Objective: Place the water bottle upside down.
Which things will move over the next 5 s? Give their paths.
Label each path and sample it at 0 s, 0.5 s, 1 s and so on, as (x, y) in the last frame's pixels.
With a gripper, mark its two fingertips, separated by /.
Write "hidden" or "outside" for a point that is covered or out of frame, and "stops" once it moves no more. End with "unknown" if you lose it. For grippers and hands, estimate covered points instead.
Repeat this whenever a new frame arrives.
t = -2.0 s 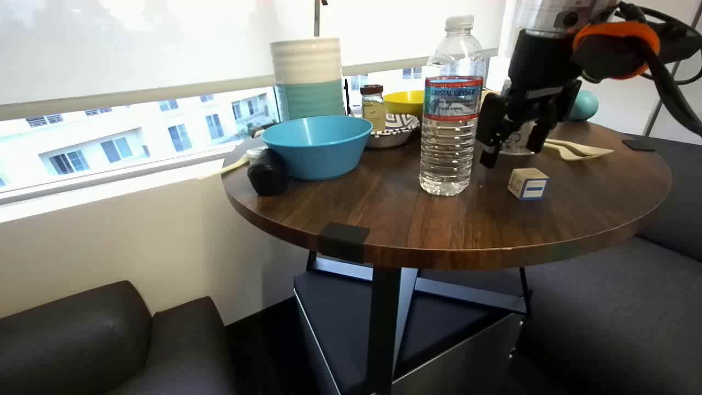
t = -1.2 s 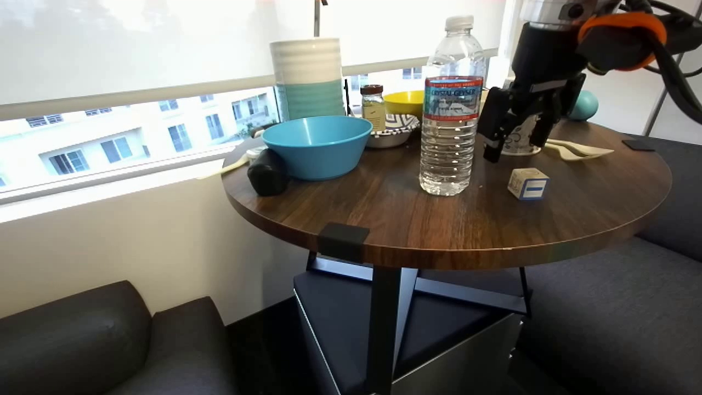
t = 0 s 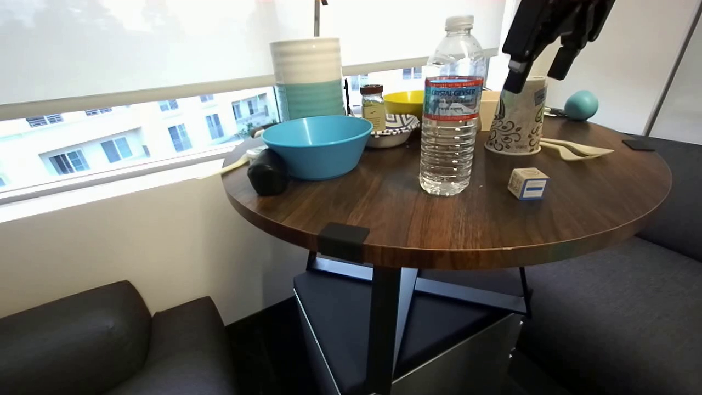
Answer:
gripper: (553, 78)/(512, 90) (571, 70)/(531, 70) (564, 83)/(512, 76) (535, 55)/(498, 48) (508, 22)/(485, 12) (482, 17)/(468, 6) (465, 44)/(453, 40) (456, 75)/(448, 75) (454, 76)/(449, 73) (452, 87)/(448, 74) (456, 94)/(446, 78)

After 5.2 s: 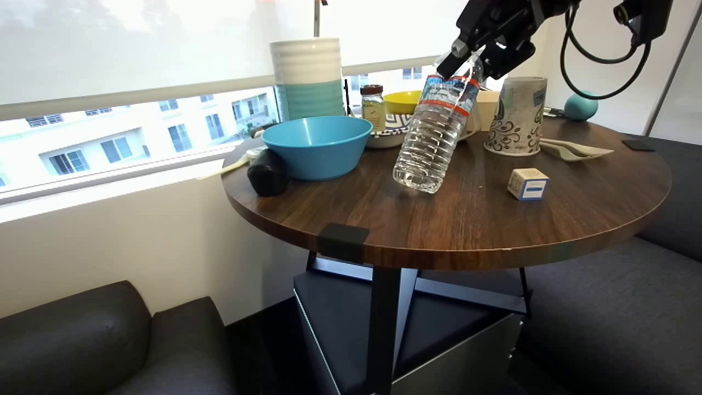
clear plastic water bottle: (441, 122) (435, 140) (420, 153) (405, 155) stops
gripper: (456, 94)/(443, 78) (473, 104)/(447, 82) (493, 116)/(458, 98) (501, 108)/(470, 102) (487, 70)/(468, 79) (470, 67)/(458, 80) (444, 68)/(456, 91) (409, 98)/(436, 130) (406, 108)/(436, 141) (392, 126)/(429, 161) (386, 142)/(425, 178)

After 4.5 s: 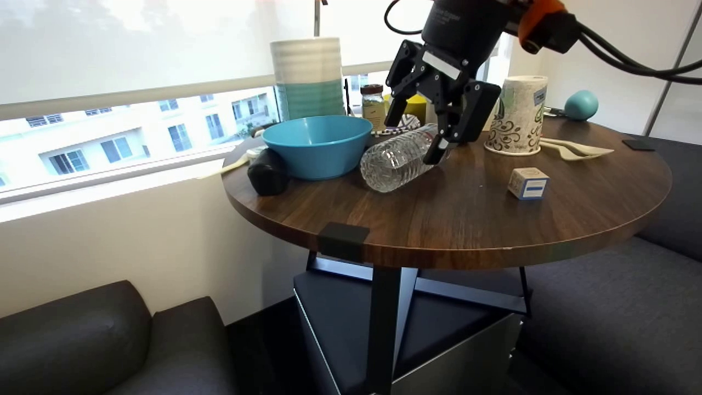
clear plastic water bottle: (409, 156) (409, 156) (421, 158) (426, 159) (424, 159) (424, 158) (423, 152) (424, 138) (431, 111) (440, 94) (440, 76)
gripper: (391, 127)/(428, 162) (386, 142)/(426, 178) (393, 153)/(439, 186) (400, 148)/(447, 180) (396, 147)/(445, 180) (398, 160)/(442, 186) (403, 161)/(431, 178) (404, 140)/(426, 157) (408, 98)/(422, 111) (418, 80)/(426, 85) (424, 52)/(428, 47)

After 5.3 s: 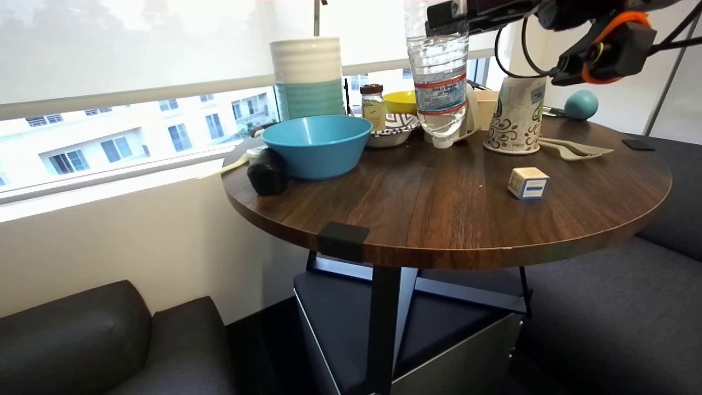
clear plastic water bottle: (439, 64) (437, 61) (434, 72) (429, 80) (422, 83) (418, 98) (416, 98) (414, 99) (416, 100) (423, 101) (424, 101)
patterned paper cup: (517, 116) (516, 116) (516, 116) (512, 116) (501, 112) stops
gripper: (427, 34)/(429, 23) (427, 28)/(429, 17) (424, 44)/(426, 33) (419, 49)/(421, 33) (412, 57)/(413, 39) (408, 73)/(410, 57) (406, 73)/(408, 57) (403, 74)/(407, 58) (403, 74)/(410, 59) (411, 74)/(427, 48) (413, 70)/(432, 41)

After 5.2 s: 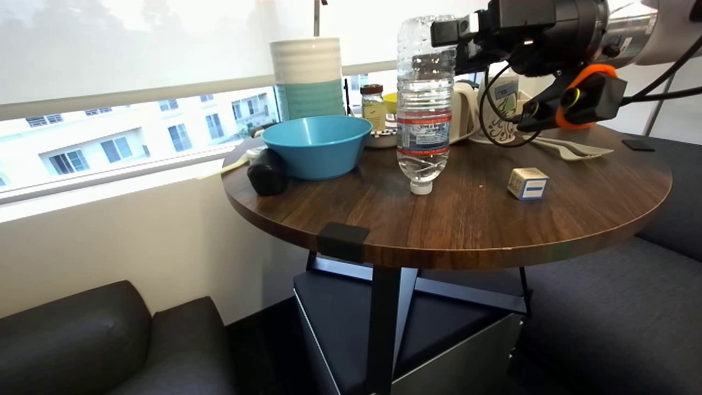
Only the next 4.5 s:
patterned paper cup: (497, 109) (497, 109) (497, 109) (496, 109) (496, 109) (500, 107) (508, 102) (510, 101) (508, 106) (506, 111)
gripper: (413, 69)/(433, 41) (414, 67)/(436, 42) (415, 69)/(439, 46) (419, 66)/(444, 47) (422, 74)/(448, 57) (430, 79)/(455, 65) (451, 72)/(475, 59) (465, 66)/(491, 53) (487, 30)/(526, 9) outside

